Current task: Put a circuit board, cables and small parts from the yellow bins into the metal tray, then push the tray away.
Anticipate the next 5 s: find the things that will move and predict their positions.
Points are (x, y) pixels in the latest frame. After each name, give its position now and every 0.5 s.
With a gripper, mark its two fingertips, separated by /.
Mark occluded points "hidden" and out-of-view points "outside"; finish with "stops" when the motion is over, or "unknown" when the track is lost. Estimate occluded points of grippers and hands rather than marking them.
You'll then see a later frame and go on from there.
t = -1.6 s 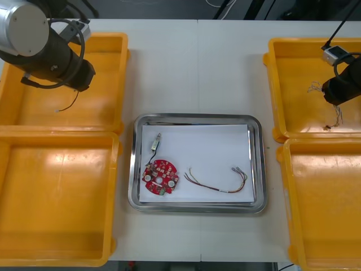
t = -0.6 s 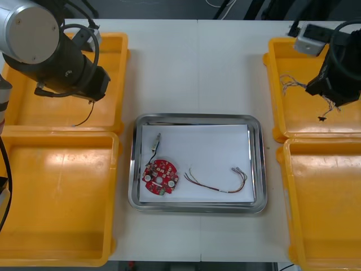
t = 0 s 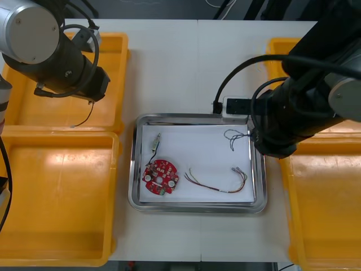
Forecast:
thin grey wire bundle: (257, 141) (241, 144) (224, 147) (221, 147) stops
small blue-silver solenoid with wire: (91, 99) (91, 99) (91, 99) (91, 99) (91, 99) (96, 102) (122, 114) (147, 127) (164, 140) (168, 148) (168, 148)
left gripper: (91, 91)/(98, 93) (91, 91)/(98, 93) (91, 91)/(98, 93) (91, 91)/(98, 93) (91, 91)/(98, 93) (96, 94)/(103, 96) (121, 107)/(128, 109) (146, 120)/(153, 121) (162, 133)/(169, 135) (166, 142)/(172, 144) (165, 141)/(172, 143)
right gripper: (259, 139)/(260, 135) (242, 143)/(242, 139) (224, 147)/(224, 143) (225, 145)/(226, 138) (231, 142)/(233, 131) (246, 138)/(248, 125) (293, 135)/(295, 124) (340, 131)/(342, 123) outside outside outside

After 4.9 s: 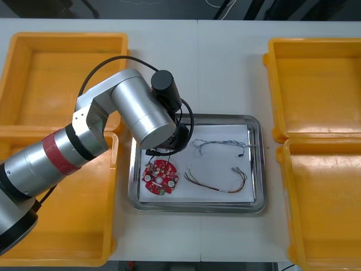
left gripper: (166, 143)/(173, 145) (161, 136)/(172, 138) (156, 129)/(171, 132) (144, 121)/(162, 125) (108, 109)/(126, 113) (72, 102)/(89, 107) (38, 116)/(54, 123) (16, 126)/(33, 133) (15, 127)/(32, 134) stops
right gripper: outside outside outside outside outside (231, 177)/(236, 161) (208, 204)/(211, 188) (201, 221)/(203, 205) stops

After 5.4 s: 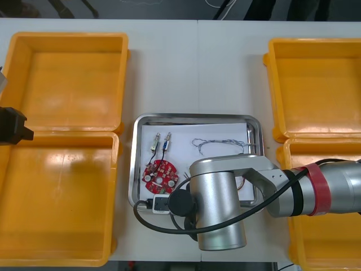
metal tray with white paper liner: (197, 163) (197, 162) (196, 159) (194, 145) (193, 127) (198, 105) (202, 91) (201, 81) (200, 72) (200, 67) (200, 66)
round red circuit board: (160, 177) (160, 177) (160, 174) (158, 163) (158, 145) (164, 121) (168, 105) (167, 96) (166, 86) (167, 81) (167, 80)
red, yellow and black cable: (217, 181) (217, 180) (216, 177) (213, 161) (212, 142) (216, 120) (219, 108) (217, 98) (216, 88) (216, 84) (216, 82)
thin grey wire bundle: (221, 145) (221, 144) (219, 141) (214, 126) (212, 108) (218, 90) (222, 79) (221, 70) (221, 62) (221, 57) (221, 56)
small blue-silver solenoid with wire: (165, 148) (165, 147) (164, 145) (160, 135) (158, 118) (165, 96) (170, 82) (170, 73) (169, 64) (170, 58) (171, 57)
small silver solenoid with wire: (154, 146) (154, 146) (153, 143) (149, 135) (148, 119) (155, 97) (161, 81) (160, 72) (159, 63) (161, 57) (161, 56)
right gripper: (199, 216)/(199, 203) (199, 213)/(199, 205) (199, 207)/(199, 203) (199, 190)/(199, 186) (199, 170)/(199, 166) (203, 146)/(203, 142) (203, 132)/(204, 128) (202, 121)/(203, 117) (202, 110)/(202, 106) (201, 104)/(201, 100) (200, 103)/(201, 98)

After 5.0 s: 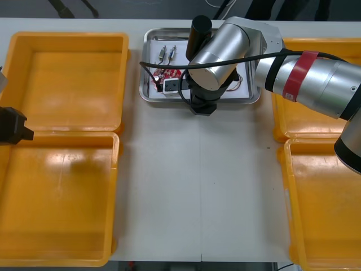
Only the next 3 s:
right gripper: (200, 103)/(201, 98) (208, 115)/(210, 106) (216, 128)/(219, 115) (232, 136)/(236, 121) (279, 131)/(287, 117) (335, 136)/(344, 123) (358, 145)/(360, 137)

